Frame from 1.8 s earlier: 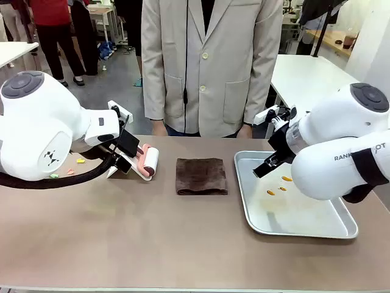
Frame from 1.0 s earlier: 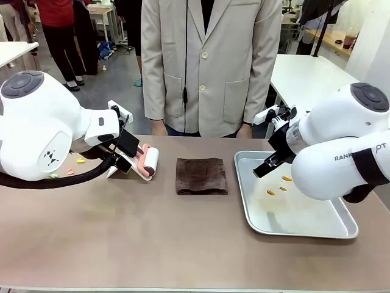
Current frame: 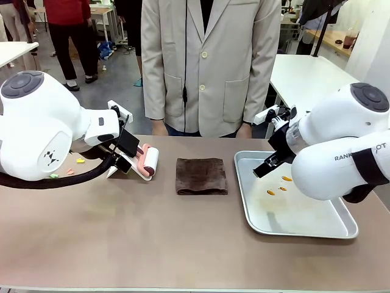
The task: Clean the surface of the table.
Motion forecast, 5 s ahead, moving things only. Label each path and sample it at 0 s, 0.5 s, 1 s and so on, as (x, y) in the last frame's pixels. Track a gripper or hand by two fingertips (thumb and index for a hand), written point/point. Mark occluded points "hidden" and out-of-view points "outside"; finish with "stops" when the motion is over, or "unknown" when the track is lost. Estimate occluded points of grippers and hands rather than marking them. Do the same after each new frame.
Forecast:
robot's left gripper: (127, 172)/(105, 158) (110, 184)/(87, 171) (91, 145)/(71, 151) (15, 126)/(13, 151) outside/(2, 153) (4, 120)/(8, 151) (6, 118)/(9, 150) (18, 101)/(13, 129) (59, 92)/(49, 115) (97, 99)/(82, 118) (113, 118)/(95, 134)
robot's right gripper: (275, 160)/(255, 174) (285, 178)/(261, 186) (301, 161)/(283, 153) (370, 142)/(370, 113) outside outside outside (371, 132)/(357, 105) (299, 136)/(270, 120) (254, 156)/(223, 147) (236, 169)/(206, 162)

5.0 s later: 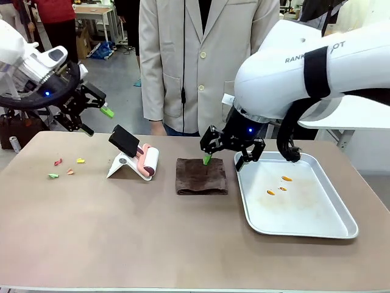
robot's left gripper: (113, 118)/(95, 134) (116, 125)/(98, 140) (116, 124)/(98, 140) (119, 126)/(100, 142) (126, 128)/(108, 143) (132, 128)/(115, 144) (133, 129)/(116, 145) (132, 131)/(115, 147) (131, 133)/(114, 148) (131, 133)/(113, 149) (127, 142)/(123, 146)
robot's right gripper: (236, 169)/(206, 162) (236, 168)/(206, 160) (235, 170)/(205, 162) (234, 168)/(205, 162) (233, 164)/(206, 159) (228, 165)/(202, 160) (225, 166)/(199, 159) (229, 168)/(203, 165) (229, 172)/(203, 171) (228, 173)/(203, 172) (219, 177)/(213, 177)

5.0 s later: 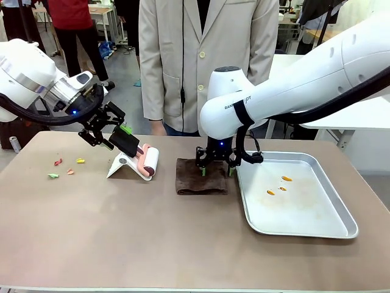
pink lint roller with black handle: (136, 152) (136, 152) (136, 152) (136, 151) (139, 134) (133, 121) (99, 114) (74, 127) (48, 139) (38, 145) (38, 145)
brown folded cloth: (201, 176) (202, 176) (203, 176) (202, 176) (205, 171) (207, 153) (237, 138) (280, 147) (323, 155) (340, 159) (340, 158)
hand on the left: (165, 140)/(160, 146) (166, 140)/(160, 146) (167, 140)/(161, 146) (167, 140)/(162, 146) (168, 140)/(163, 146) (168, 140)/(163, 146) (169, 140)/(164, 146) (172, 140)/(167, 147) stops
robot's left gripper: (127, 142)/(123, 146) (125, 143)/(124, 143) (127, 140)/(123, 144) (127, 140)/(122, 144) (129, 127)/(126, 131) (121, 113)/(119, 118) (82, 107)/(83, 114) (26, 116)/(29, 123) (10, 139)/(15, 146) (16, 139)/(20, 146) (15, 140)/(19, 146)
robot's right gripper: (219, 177)/(213, 177) (214, 176)/(213, 176) (214, 175)/(211, 175) (213, 175)/(211, 174) (213, 160)/(211, 159) (207, 142)/(206, 140) (241, 122)/(241, 120) (317, 122)/(319, 119) (351, 138)/(353, 136) (349, 144)/(351, 141) (349, 143)/(351, 141)

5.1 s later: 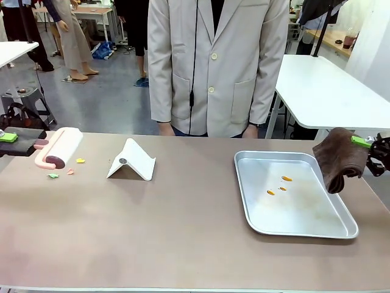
brown folded cloth: (339, 158) (339, 158) (339, 158) (339, 158) (334, 160) (328, 161) (322, 163) (319, 171) (311, 178) (304, 180) (294, 181)
hand on the right: (242, 142)/(246, 149) (236, 138)/(243, 144) (244, 125)/(260, 141) (247, 124)/(264, 141) (247, 124)/(264, 141) (247, 124)/(263, 141) (247, 124)/(263, 141) (247, 124)/(263, 141) (246, 124)/(262, 141) (244, 124)/(261, 141) (240, 128)/(254, 141)
robot's right gripper: (349, 143)/(351, 141) (349, 143)/(351, 141) (349, 143)/(351, 141) (349, 143)/(351, 141) (348, 144)/(350, 142) (321, 150)/(321, 148) (321, 154)/(320, 153) (321, 162)/(319, 161) (309, 171)/(307, 170) (295, 179)/(293, 179) (285, 179)/(284, 178)

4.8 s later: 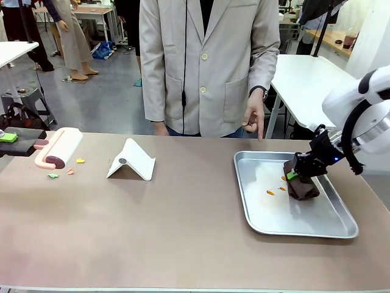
brown folded cloth: (300, 181) (284, 182) (270, 183) (263, 185) (266, 185) (278, 184) (291, 179) (291, 166) (299, 150) (313, 148) (324, 155)
hand on the left: (168, 141)/(163, 148) (162, 142)/(158, 148) (157, 143)/(152, 150) (153, 145)/(148, 151) (156, 143)/(151, 150) (172, 140)/(166, 147) (181, 139)/(175, 146) (179, 140)/(173, 147) (177, 142)/(171, 148) stops
hand on the right: (243, 125)/(260, 141) (236, 132)/(246, 142) (232, 139)/(238, 145) (234, 141)/(240, 147) (235, 140)/(241, 147) (239, 141)/(244, 148) (250, 142)/(254, 149) (247, 143)/(251, 150) stops
robot's right gripper: (290, 179)/(289, 178) (274, 180)/(273, 179) (256, 181)/(255, 180) (249, 183)/(248, 182) (257, 186)/(256, 186) (274, 184)/(273, 184) (294, 181)/(292, 180) (293, 161)/(292, 160) (302, 139)/(302, 137) (334, 136)/(335, 133) (346, 149)/(348, 147)

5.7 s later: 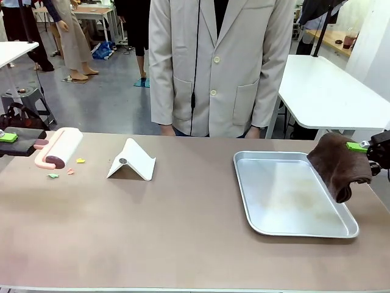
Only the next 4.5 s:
pink lint roller with black handle: (38, 145) (38, 145) (41, 147) (32, 147) (9, 150) (6, 162) (10, 166) (13, 167) (16, 167) (29, 166)
robot's left gripper: (15, 140)/(19, 146) (15, 140)/(19, 146) (16, 140)/(19, 146) (15, 142)/(16, 147) outside outside outside outside outside (8, 159)/(6, 163)

